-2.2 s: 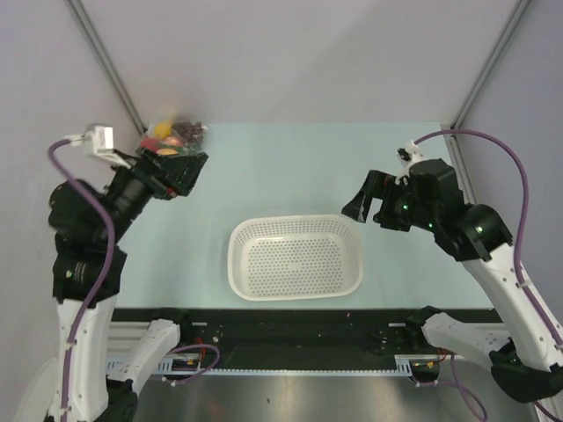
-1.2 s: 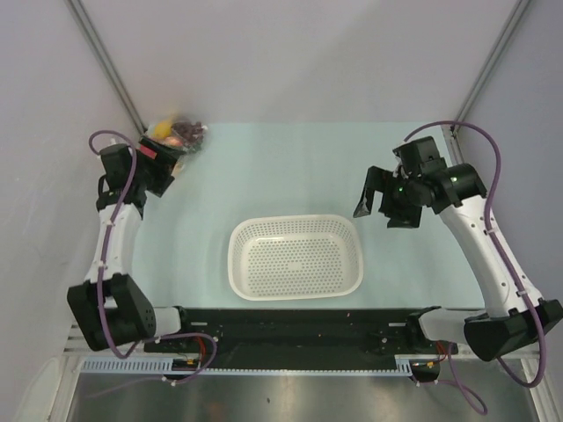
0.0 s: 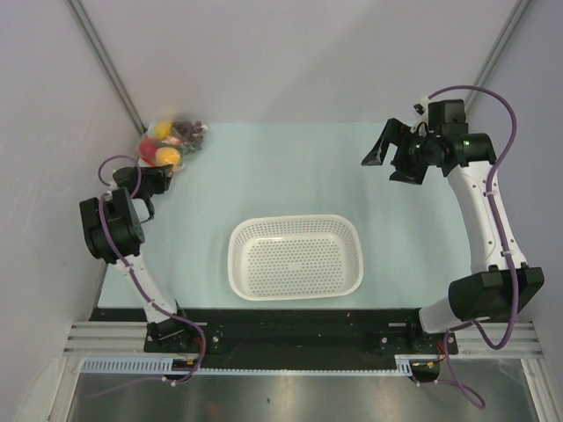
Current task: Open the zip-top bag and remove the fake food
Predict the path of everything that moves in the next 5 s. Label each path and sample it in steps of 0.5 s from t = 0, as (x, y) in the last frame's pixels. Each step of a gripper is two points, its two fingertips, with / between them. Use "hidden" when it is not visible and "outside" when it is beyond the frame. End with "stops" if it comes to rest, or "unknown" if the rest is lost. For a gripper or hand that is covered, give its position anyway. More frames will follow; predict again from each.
clear zip-top bag: (172, 145) (185, 151) (204, 160) (210, 167) (214, 174) stops
fake orange with leaf: (168, 157) (184, 159) (206, 162) (216, 164) (223, 168) stops
red fake pomegranate: (150, 149) (164, 160) (183, 176) (187, 180) (192, 186) (191, 186) (192, 189) (195, 194) (195, 194) (194, 193) (193, 187)
yellow fake lemon: (163, 130) (172, 139) (186, 151) hidden hidden hidden hidden hidden hidden hidden hidden
purple fake grapes: (189, 133) (200, 139) (217, 149) (231, 159) hidden hidden hidden hidden hidden hidden hidden
green fake vegetable: (187, 146) (201, 153) (221, 163) (231, 171) (238, 183) (239, 188) stops
robot's left gripper: (171, 170)/(171, 165) (183, 165)/(183, 164) (217, 167)/(217, 167) (221, 164)/(221, 164) (230, 166)/(230, 166) (230, 169)/(231, 169) (223, 177)/(226, 169) (224, 179)/(227, 172) (229, 175)/(231, 170) (233, 177)/(234, 176) (233, 173)/(233, 173)
robot's right gripper: (364, 163)/(390, 176) (333, 162)/(358, 169) (288, 159)/(311, 150) (250, 185)/(260, 160) (229, 183)/(234, 166) (228, 183)/(231, 174) (230, 178)/(230, 178) (233, 177)/(233, 177) (232, 179)/(232, 179) (231, 180)/(231, 180) (231, 184)/(235, 174)

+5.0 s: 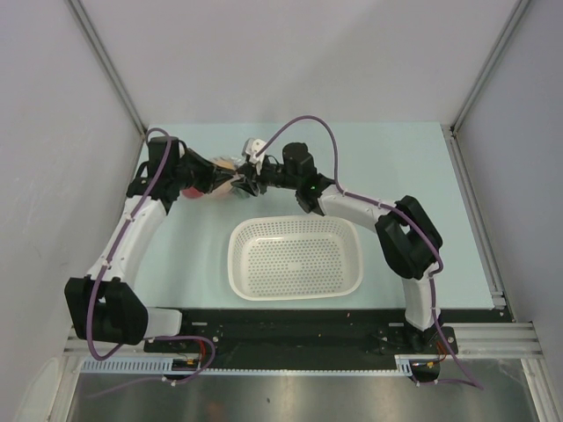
clear zip-top bag: (216, 178) (217, 178) (220, 178) (226, 176) (231, 174) (231, 175) (234, 176) (238, 176) (238, 176) (238, 174) (242, 173)
fake orange with leaf: (224, 171) (224, 171) (226, 171) (233, 168) (245, 165) (248, 167) (250, 171) (252, 175) stops
pink fake peach: hidden hidden hidden (224, 184) (232, 182) (233, 182) (234, 182) stops
red fake pomegranate: (193, 186) (192, 185) (195, 181) (201, 178) (208, 175) (210, 170) (213, 169) (216, 167) (216, 170) (218, 171) (221, 170)
green fake vegetable: (242, 189) (242, 191) (243, 191) (247, 189) (252, 188) (251, 191) (251, 194) stops
robot's left gripper: (233, 173)/(233, 173) (232, 173)/(232, 173) (226, 173)/(226, 173) (201, 175)/(201, 175) (184, 172)/(184, 172) (184, 163)/(184, 163) (190, 159)/(190, 159) (193, 158)/(193, 158) (192, 166)/(197, 155) (201, 186)/(215, 166) (222, 195)/(234, 179)
robot's right gripper: (231, 184)/(234, 173) (232, 177)/(232, 177) (237, 175)/(237, 175) (253, 163)/(253, 163) (271, 159)/(271, 159) (266, 169)/(273, 156) (235, 170)/(248, 145) (235, 165)/(248, 142) (241, 154)/(241, 154) (242, 153)/(242, 153) (246, 151)/(246, 151)

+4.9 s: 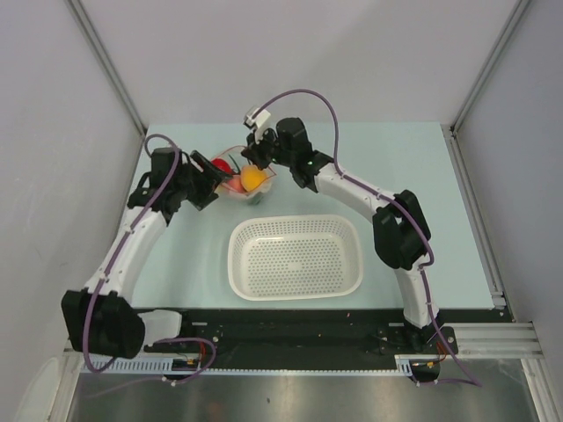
clear zip-top bag: (239, 174) (236, 171) (227, 169) (230, 171) (236, 171) (239, 172) stops
fake orange with leaf: (253, 178) (252, 175) (248, 172) (248, 177) (252, 182) (255, 184) (255, 187) (257, 192) (258, 196) (258, 195) (257, 187)
pink fake peach: (236, 185) (230, 181) (221, 177) (222, 178) (227, 179) (229, 180) stops
red fake pomegranate: (220, 170) (217, 164) (210, 155) (213, 155) (221, 155) (225, 155) (226, 156) (230, 157) stops
yellow fake lemon: hidden hidden (198, 170) (203, 171) (210, 171) (214, 171) (215, 171) (217, 171) hidden hidden hidden
purple fake grapes: hidden hidden (210, 186) (214, 190) (219, 191) stops
green fake vegetable: (253, 196) (246, 195) (232, 194) (229, 198) stops
robot's left gripper: (217, 194)/(230, 176) (230, 179)/(230, 179) (208, 141)/(208, 141) (215, 161)/(215, 161) (226, 154)/(226, 154) (230, 158)/(230, 158) (232, 158)/(232, 158) (235, 159)/(235, 159) (238, 161)/(238, 161) (240, 164)/(240, 164) (239, 166)/(239, 166)
robot's right gripper: (243, 152)/(243, 152) (252, 149)/(252, 149) (253, 141)/(253, 141) (255, 164)/(269, 156) (256, 146)/(273, 143) (239, 150)/(250, 152) (245, 174)/(260, 176) (248, 182)/(267, 183) (248, 190)/(270, 189) (250, 191)/(267, 191) (247, 186)/(264, 186)

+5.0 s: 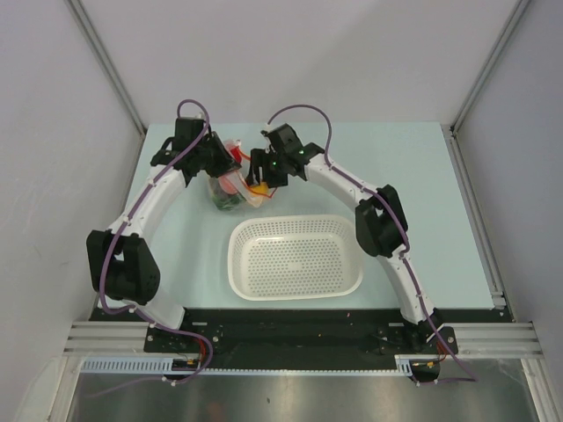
clear zip-top bag: (239, 177) (237, 176) (234, 176) (225, 177) (207, 183) (214, 183) (219, 182) (225, 183) (236, 183) (244, 183) (253, 178)
fake orange with leaf: (258, 188) (251, 176) (247, 156) (270, 168) (289, 218) (301, 248) (304, 246) stops
pink fake peach: (230, 183) (230, 187) (230, 189) (223, 191) (207, 198) (211, 197) (217, 191) (221, 191) (229, 192) (236, 191) (246, 187)
red fake pomegranate: (230, 158) (228, 163) (230, 170) (224, 171) (206, 179) (217, 180) (225, 181) (231, 183) (242, 183) (250, 183) (259, 178)
yellow fake lemon: hidden (211, 178) (209, 178) (202, 181) (179, 189) (189, 183) (196, 178) (203, 176) (217, 172) (226, 168) (234, 165)
purple fake grapes: (219, 192) (221, 196) (221, 197) (216, 199) (194, 203) (197, 202) (201, 197) (205, 196) (216, 194) (223, 192) (232, 189)
green fake vegetable: (229, 200) (233, 204) (234, 204) (232, 204) (214, 210) (215, 212) (216, 210) (217, 210) (224, 209) (232, 207) (243, 203)
robot's left gripper: (240, 166)/(240, 166) (235, 166)/(235, 166) (226, 164)/(226, 164) (209, 163)/(209, 163) (194, 165)/(194, 165) (205, 161)/(205, 161) (219, 155)/(219, 155) (227, 162)/(227, 162) (239, 161)/(239, 161) (245, 156)/(245, 156) (252, 149)/(252, 149)
robot's right gripper: (247, 187)/(264, 187) (243, 167)/(261, 169) (241, 149)/(256, 153) (264, 158)/(282, 158) (281, 212)/(299, 207) (291, 244)/(308, 239) (292, 242)/(314, 237) (287, 239)/(315, 235) (293, 193)/(319, 196) (272, 159)/(291, 165) (264, 159)/(272, 162)

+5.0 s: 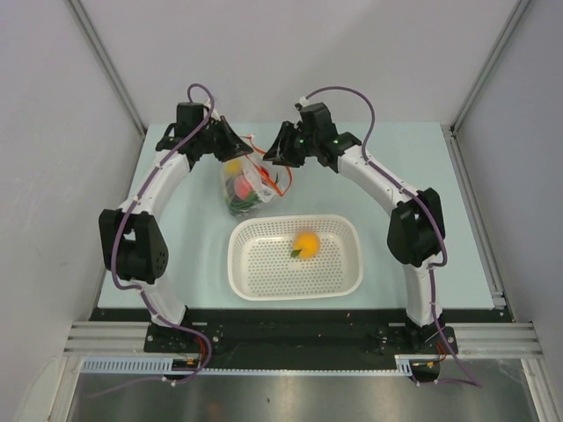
pink fake peach: (245, 187) (249, 187) (252, 188) (253, 189) (257, 189) (256, 188) (257, 188) (264, 180) (269, 171) (275, 173) (262, 245)
red fake pomegranate: (259, 178) (263, 176) (266, 177) (269, 178) (273, 177) (272, 177) hidden (262, 179) (261, 177) (258, 171) (256, 171)
yellow fake lemon: (234, 165) (238, 164) (243, 164) (245, 165) (249, 165) (248, 165) hidden hidden (248, 163) (242, 162) (238, 160)
purple fake grapes: (232, 189) (236, 187) (239, 188) stops
robot's left gripper: (252, 149)/(252, 149) (256, 151)/(256, 151) (259, 153)/(259, 153) (262, 159)/(262, 159) (269, 156)/(269, 156) (267, 156)/(267, 156) (272, 160)/(272, 160) (263, 161)/(263, 161) (249, 156)/(249, 156) (238, 149)/(238, 149) (233, 148)/(233, 148)
robot's right gripper: (264, 159)/(272, 162) (260, 181)/(265, 183) (265, 178)/(271, 180) (257, 185)/(267, 186) (256, 187)/(273, 189) (255, 187)/(270, 190) (260, 185)/(269, 188) (264, 177)/(274, 179) (272, 168)/(283, 170) (277, 169)/(288, 167) (264, 245)/(273, 237)

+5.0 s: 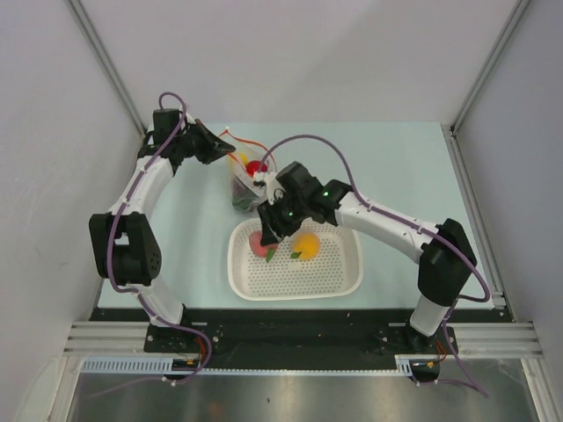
pink fake peach: (262, 244) (258, 260) (253, 275) stops
red fake pomegranate: (256, 171) (256, 171) (255, 171) (254, 173) (256, 175) (258, 174) (259, 171) (258, 168) (255, 163) (262, 168) (300, 207)
yellow fake lemon: (238, 160) (238, 160) (238, 161) (238, 162) (240, 162) (237, 168) (231, 172) (228, 174) stops
robot's left gripper: (233, 148)/(233, 148) (233, 149)/(233, 149) (233, 150)/(233, 150) (233, 156)/(233, 156) (237, 156)/(237, 156) (240, 159)/(240, 159) (244, 158)/(244, 158) (245, 159)/(245, 159) (241, 160)/(241, 160) stops
robot's right gripper: (265, 241)/(274, 234) (258, 258)/(266, 251) (252, 268)/(267, 256) (257, 177)/(277, 170) (247, 164)/(248, 164) (250, 168)/(262, 164) (251, 176)/(271, 168) (251, 174)/(264, 169) (247, 167)/(263, 163) (257, 174)/(273, 173) (311, 234)/(327, 229)

